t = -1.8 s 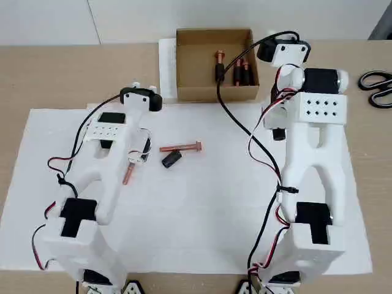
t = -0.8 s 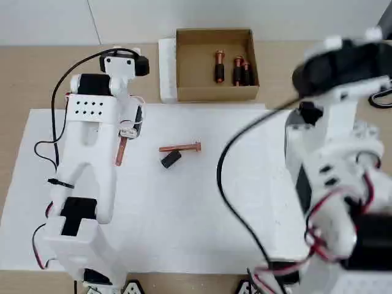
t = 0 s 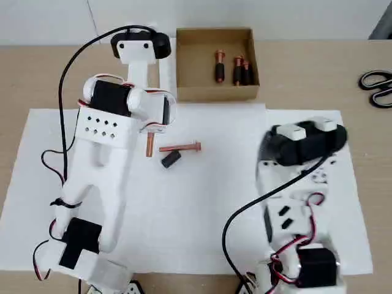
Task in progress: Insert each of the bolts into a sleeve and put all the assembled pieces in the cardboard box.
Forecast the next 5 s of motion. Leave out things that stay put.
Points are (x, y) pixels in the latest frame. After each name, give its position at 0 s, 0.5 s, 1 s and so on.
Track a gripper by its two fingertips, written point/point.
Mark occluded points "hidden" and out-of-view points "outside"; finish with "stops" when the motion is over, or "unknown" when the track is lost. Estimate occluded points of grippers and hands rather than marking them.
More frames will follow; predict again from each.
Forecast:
copper bolt: (151, 130) (138, 88) (83, 97) (78, 131) (115, 120) (148, 119) (173, 125) (180, 136) (185, 143) (186, 146) (187, 153)
black sleeve: hidden hidden (203, 166) (203, 166) (202, 167) (195, 167) (189, 166) (190, 168) (190, 168) (190, 168) hidden
left gripper: (148, 113)/(156, 113) (131, 71)/(145, 71) (59, 82)/(82, 76) (54, 116)/(78, 110) (98, 103)/(117, 99) (136, 103)/(152, 101) (164, 111)/(179, 109) (172, 123)/(187, 122) (177, 130)/(192, 129) (179, 135)/(193, 133) (180, 143)/(194, 142)
right gripper: (268, 135)/(284, 132) (214, 159)/(228, 154) (199, 166)/(213, 160) (196, 168)/(209, 162) (195, 169)/(209, 163) (189, 168)/(202, 162) (182, 167)/(196, 161) (183, 169)/(197, 161) stops

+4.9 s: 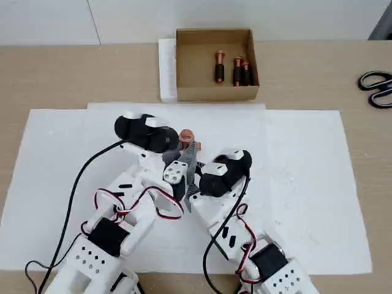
copper bolt: (187, 153) hidden hidden hidden hidden (255, 140) (237, 104) (219, 69) hidden (186, 75) hidden
black sleeve: hidden hidden hidden hidden hidden (255, 137) (237, 102) (219, 68) hidden (187, 78) hidden
left gripper: (181, 143)/(194, 142) (176, 144)/(195, 145) (171, 145)/(196, 148) (167, 146)/(198, 152) (81, 143)/(112, 147) (33, 147)/(64, 148) (42, 158)/(71, 159) (51, 169)/(79, 170) (56, 174)/(82, 174) stops
right gripper: (183, 171)/(196, 164) (183, 171)/(196, 163) (183, 171)/(197, 163) (183, 171)/(197, 163) (228, 156)/(243, 152) (248, 133)/(262, 132) (231, 100)/(243, 99) (213, 68)/(224, 65) (203, 62)/(215, 59) (201, 54)/(217, 50) (197, 58)/(215, 54)

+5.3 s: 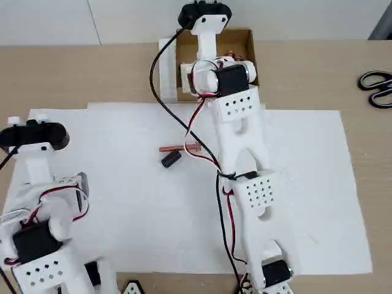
left gripper: (56, 174)/(83, 174) (56, 174)/(83, 174) (57, 174)/(84, 174) (72, 172)/(100, 174) (76, 172)/(104, 174) (76, 172)/(104, 174) (76, 172)/(104, 174) (76, 170)/(103, 172) (75, 165)/(102, 167) (115, 146)/(138, 156) (156, 141)/(168, 160)
right gripper: (192, 71)/(212, 67) (184, 80)/(205, 75) (194, 97)/(217, 90) (178, 120)/(197, 111) (160, 140)/(177, 130) (159, 151)/(175, 141) (163, 155)/(175, 153) (171, 146)/(179, 151) (180, 126)/(190, 122) (231, 107)/(243, 107) (233, 110)/(245, 107)

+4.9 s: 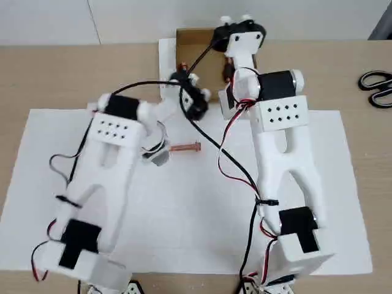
copper bolt: (181, 148) (181, 148) (181, 148) hidden hidden hidden (118, 96) (111, 113) (106, 96) (108, 99) (125, 96)
black sleeve: hidden hidden hidden hidden hidden hidden (270, 116) (253, 100) (261, 103) (251, 109) (231, 143)
left gripper: (151, 143)/(164, 162) (173, 135)/(181, 155) (187, 138)/(192, 159) (190, 140)/(193, 151) (192, 134)/(195, 143) (177, 116)/(181, 121) (115, 83)/(124, 84) (105, 93)/(119, 93) (95, 77)/(111, 75) (97, 81)/(113, 78) (116, 78)/(131, 77)
right gripper: (229, 110)/(241, 107) (249, 111)/(262, 108) (266, 111)/(279, 110) (265, 111)/(279, 110) (265, 111)/(279, 110) (265, 113)/(279, 111) (262, 115)/(276, 112) (244, 105)/(262, 99) (250, 107)/(270, 101) (241, 113)/(260, 107) (222, 146)/(239, 140)

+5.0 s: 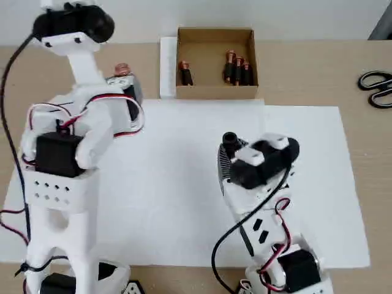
copper bolt: (125, 96) (173, 101) (197, 114) (202, 121) (207, 128) (210, 129) (212, 133) (214, 139) (214, 146) (212, 154) (212, 156)
black sleeve: (231, 143) (223, 147) (222, 151) (218, 154) (214, 156) (214, 156) (215, 156) (216, 157) hidden hidden hidden
left gripper: (116, 78)/(131, 77) (167, 84)/(181, 84) (192, 96)/(206, 96) (197, 104)/(211, 105) (202, 112)/(216, 113) (206, 113)/(219, 114) (208, 117)/(221, 119) (210, 124)/(223, 127) (210, 133)/(223, 136) (207, 142)/(219, 145) (207, 145)/(219, 148)
right gripper: (222, 146)/(239, 140) (214, 150)/(230, 144) (214, 153)/(230, 149) (210, 157)/(226, 152) (206, 160)/(222, 154) stops

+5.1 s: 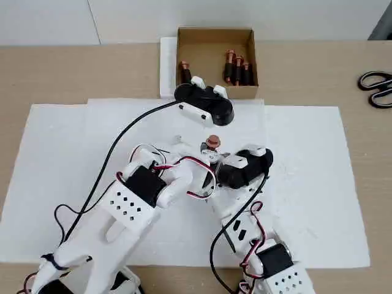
copper bolt: (212, 156) hidden hidden hidden hidden (209, 50) hidden hidden (207, 80) stops
black sleeve: hidden (214, 158) hidden hidden (219, 55) (211, 53) hidden hidden (209, 82) stops
left gripper: (206, 145)/(219, 148) (192, 124)/(227, 137) (148, 139)/(180, 146) (104, 153)/(133, 156) (96, 159)/(125, 161) (97, 160)/(125, 163) (92, 157)/(122, 159) (80, 147)/(116, 149) (68, 137)/(109, 139) (68, 146)/(109, 147) (70, 161)/(111, 160)
right gripper: (205, 160)/(221, 154) (206, 161)/(221, 155) (215, 126)/(229, 121) (225, 91)/(237, 87) (214, 57)/(224, 54) (206, 61)/(216, 57) (206, 58)/(220, 54) (210, 32)/(229, 30) (213, 5)/(239, 5) (230, 37)/(261, 31) (251, 82)/(287, 69)

